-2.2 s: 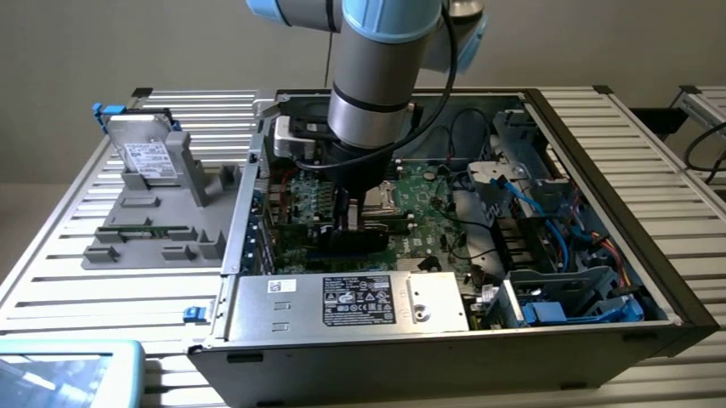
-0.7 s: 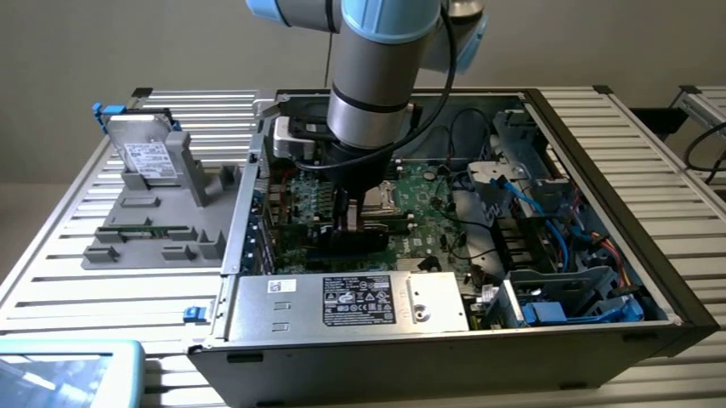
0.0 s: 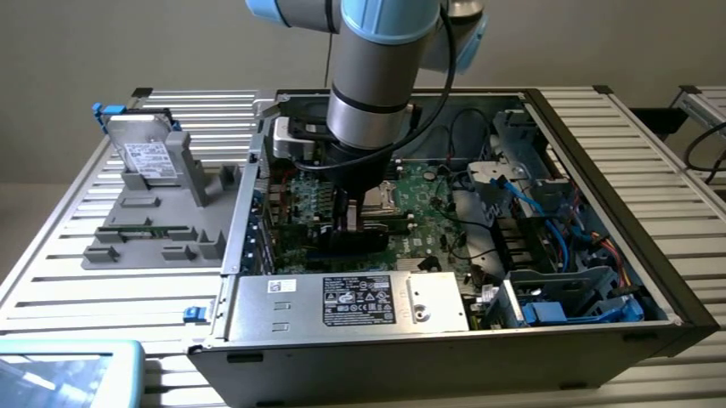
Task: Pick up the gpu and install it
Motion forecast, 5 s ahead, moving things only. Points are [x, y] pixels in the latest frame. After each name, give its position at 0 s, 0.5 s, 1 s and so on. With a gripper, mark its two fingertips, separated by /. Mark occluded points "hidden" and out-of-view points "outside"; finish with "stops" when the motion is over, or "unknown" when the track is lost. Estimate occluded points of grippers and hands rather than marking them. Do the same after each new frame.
gripper: [335, 233]/[336, 244] [335, 233]/[336, 244] [335, 234]/[336, 244] [335, 234]/[336, 245] [335, 234]/[336, 245] [335, 234]/[336, 245] [335, 234]/[336, 245] [335, 230]/[336, 246] [335, 228]/[337, 247] [338, 224]/[339, 243] [339, 214]/[340, 233]

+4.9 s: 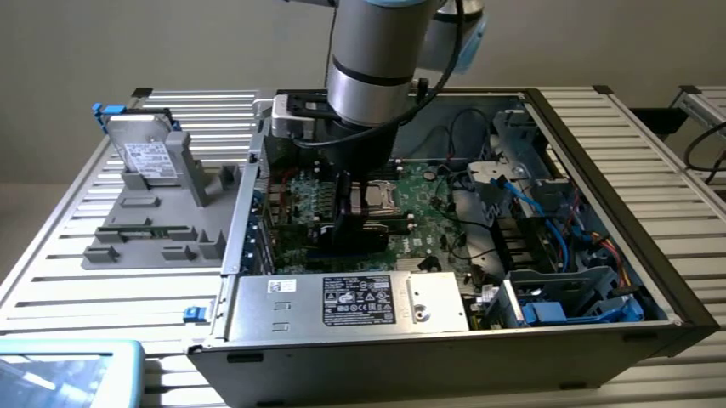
gripper: [339, 216]/[340, 235] [339, 205]/[340, 224] [339, 202]/[341, 221] [339, 202]/[341, 221] [339, 202]/[341, 221] [339, 205]/[340, 218] [340, 211]/[340, 212] [344, 211]/[344, 212] [335, 212]/[335, 213] [327, 213]/[327, 214] [327, 216]/[327, 217]

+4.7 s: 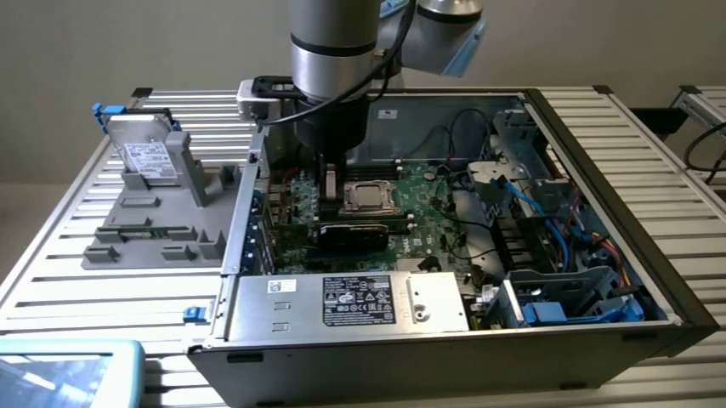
gripper: [326, 214]/[326, 215] [326, 216]/[326, 217] [325, 219]/[325, 220] [324, 221]/[324, 222] [324, 223]/[324, 224] [323, 223]/[323, 224] [322, 223]/[322, 224] [327, 214]/[327, 215] [342, 214]/[342, 215] [345, 216]/[345, 217] [345, 220]/[345, 221]

